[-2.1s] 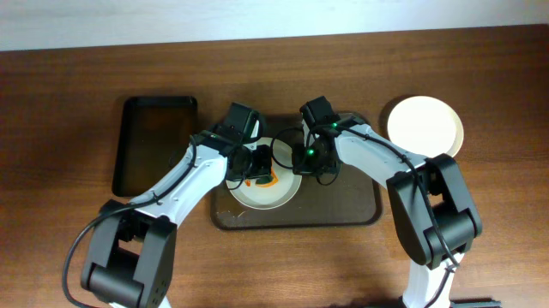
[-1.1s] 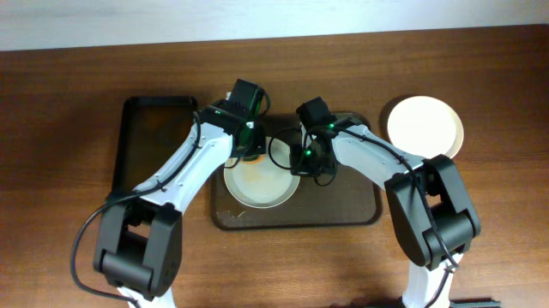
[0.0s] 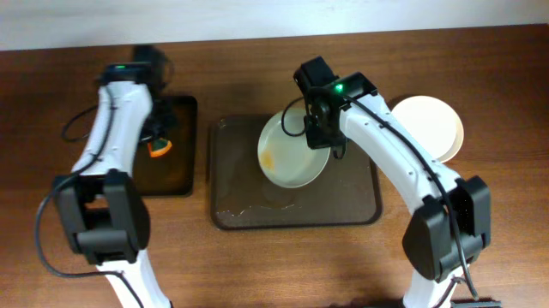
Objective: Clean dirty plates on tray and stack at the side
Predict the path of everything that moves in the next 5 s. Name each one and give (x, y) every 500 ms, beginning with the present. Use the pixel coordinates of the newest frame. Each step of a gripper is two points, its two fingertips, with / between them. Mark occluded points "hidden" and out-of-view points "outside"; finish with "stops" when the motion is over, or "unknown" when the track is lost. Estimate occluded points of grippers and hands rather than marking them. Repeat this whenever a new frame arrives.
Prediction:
pale round plate: (293, 149) (267, 137) (277, 142) (300, 108) (335, 109) (435, 115) (426, 129) stops
green and orange sponge: (158, 144) (157, 151) (162, 159) stops
robot's left gripper: (150, 139)/(150, 139) (151, 149)/(151, 149) (147, 165)/(178, 144) (136, 134)/(171, 117) stops
robot's right gripper: (329, 137)/(329, 137) (284, 125)/(284, 125) (311, 131)/(311, 131) (328, 104)/(328, 104) (382, 101)/(382, 101) (469, 132)/(470, 132) (442, 131)/(475, 159) (389, 190)/(429, 206) (386, 173)/(425, 181) (382, 184)/(425, 177) (391, 184)/(437, 182)

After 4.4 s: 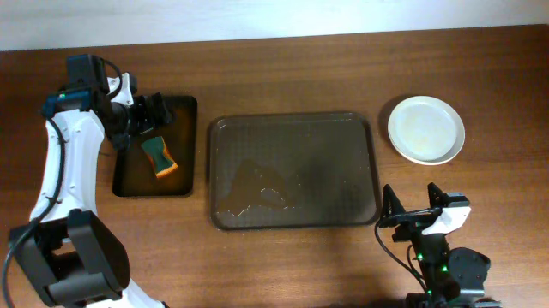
robot's left gripper: (137, 135)/(171, 117) (137, 135)/(171, 117) (137, 135)/(171, 117) (145, 152)/(182, 136) (146, 205)/(188, 198) (139, 200)/(185, 198) (133, 202)/(181, 199) stops

